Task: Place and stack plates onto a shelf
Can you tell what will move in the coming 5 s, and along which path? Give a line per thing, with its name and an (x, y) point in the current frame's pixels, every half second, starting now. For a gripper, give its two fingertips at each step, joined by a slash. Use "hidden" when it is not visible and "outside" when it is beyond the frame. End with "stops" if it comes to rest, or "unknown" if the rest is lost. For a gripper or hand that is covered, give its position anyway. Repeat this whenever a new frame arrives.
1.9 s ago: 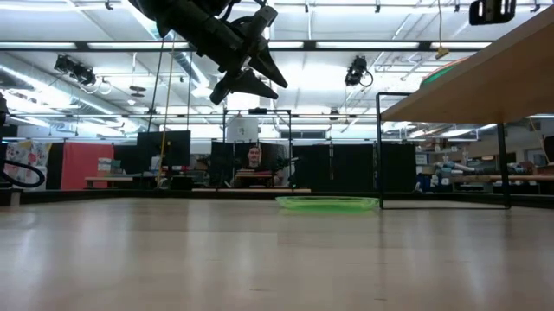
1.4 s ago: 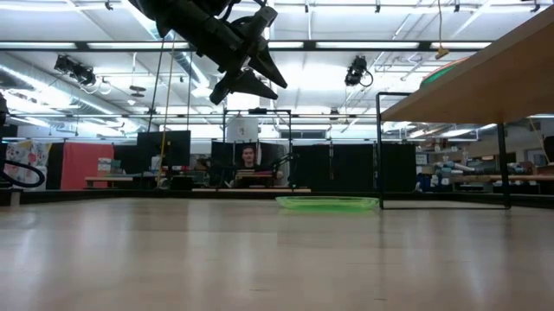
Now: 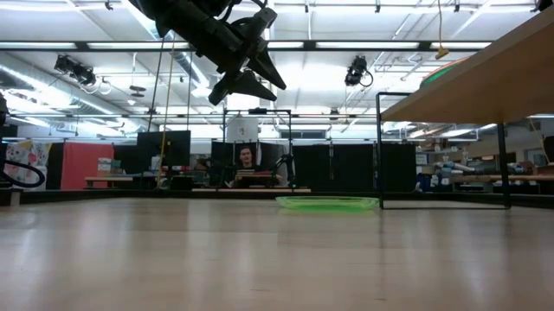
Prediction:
robot's left gripper: (276, 98)/(285, 87) (276, 98)/(285, 87) (276, 98)/(285, 87) (276, 98)/(285, 87) (275, 99)/(284, 88) (269, 124)/(279, 116) (270, 169)/(281, 163) (270, 192)/(282, 187) (272, 199)/(284, 194) (275, 197)/(288, 192) (277, 204)/(290, 199)
robot's right gripper: outside outside outside outside outside outside outside outside outside (369, 17)/(370, 29) (363, 24)/(364, 36)

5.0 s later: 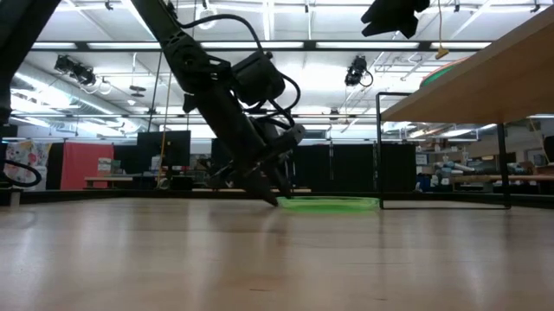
translucent green plate: (327, 203) (327, 203) (326, 202) (317, 171) (303, 118) (309, 38) (315, 31) (317, 33) (315, 36) (316, 39) (317, 41)
robot's left gripper: (277, 204)/(290, 199) (282, 206)/(291, 202) (284, 205)/(285, 204) (273, 185)/(274, 185) (269, 114)/(269, 114) (274, 57)/(274, 56) (280, 46)/(280, 45) (281, 43)/(281, 43) (279, 49)/(279, 49) stops
robot's right gripper: (363, 24)/(364, 36) (363, 25)/(364, 36) (363, 25)/(364, 36) (363, 25)/(364, 37) (360, 28)/(363, 38) (354, 15)/(358, 30) (353, 14)/(358, 29) (342, 26)/(346, 40) (343, 26)/(346, 34) (345, 32)/(346, 33) (346, 34)/(346, 35)

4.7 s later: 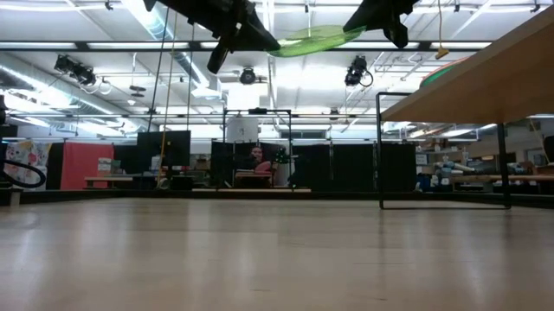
translucent green plate: (317, 41) (318, 41) (325, 48) (351, 32) (395, 20) (453, 25) (471, 50) (474, 67) (473, 69) (474, 75) (474, 76)
robot's left gripper: (278, 50)/(279, 47) (278, 51)/(281, 45) (275, 54)/(282, 43) (275, 54)/(282, 43) (276, 54)/(282, 43) (276, 54)/(282, 43) (276, 54)/(282, 43) (276, 54)/(282, 43) (276, 54)/(282, 43) (276, 54)/(282, 43) (285, 50)/(291, 38)
robot's right gripper: (345, 31)/(345, 32) (346, 35)/(347, 36) (348, 46)/(348, 46) (355, 46)/(355, 47) (403, 25)/(403, 25) (457, 41)/(458, 42) (468, 57)/(468, 58) (476, 69)/(476, 70) (478, 67)/(478, 70) (475, 65)/(473, 78) (402, 23)/(400, 39)

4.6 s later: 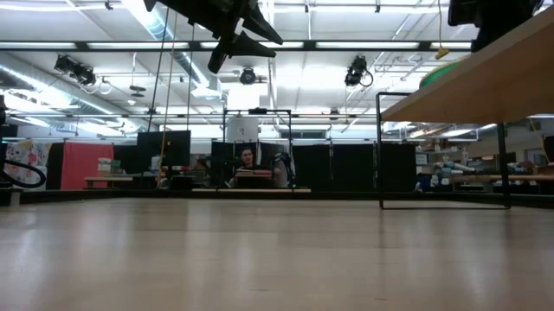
robot's left gripper: (276, 54)/(282, 43) (291, 41)/(297, 29) outside outside outside (145, 28)/(145, 27) (139, 52)/(138, 52) (141, 66)/(141, 65) stops
robot's right gripper: (474, 64)/(472, 78) (382, 13)/(381, 30) outside outside outside outside outside outside (452, 9)/(451, 11) (442, 39)/(441, 40) (441, 44)/(440, 45)

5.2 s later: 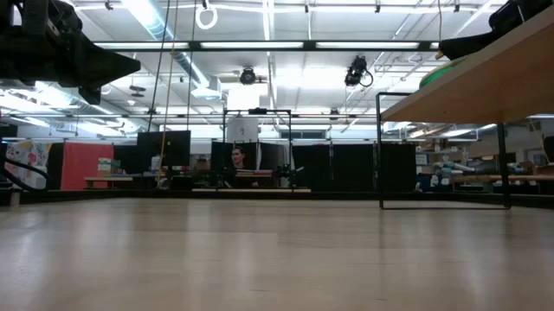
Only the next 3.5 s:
robot's left gripper: (141, 67)/(141, 66) (141, 67)/(141, 66) (141, 72)/(140, 71) (146, 75)/(145, 74) (151, 87)/(150, 86) (152, 84)/(152, 84) (152, 81)/(152, 81) (152, 78)/(151, 77)
robot's right gripper: (440, 47)/(439, 47) (433, 57)/(432, 58) stops

